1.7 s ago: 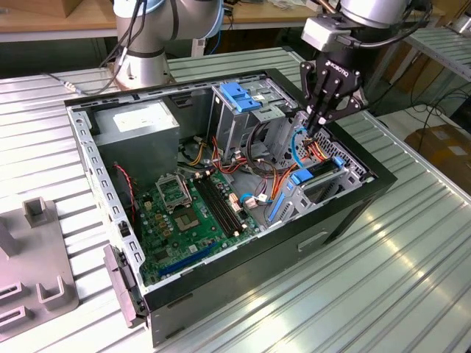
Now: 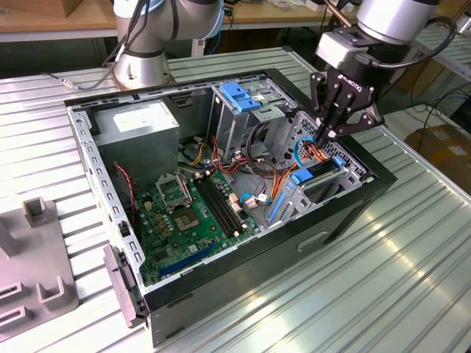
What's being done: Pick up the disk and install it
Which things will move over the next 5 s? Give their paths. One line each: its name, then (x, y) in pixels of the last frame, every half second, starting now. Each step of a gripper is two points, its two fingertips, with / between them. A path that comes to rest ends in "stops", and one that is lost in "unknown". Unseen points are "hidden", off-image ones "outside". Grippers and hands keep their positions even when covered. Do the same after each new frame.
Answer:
gripper: (320, 139)/(323, 141) (322, 143)/(324, 145) (321, 147)/(324, 149) (321, 147)/(324, 149) (321, 147)/(324, 150) (324, 153)/(326, 156) stops

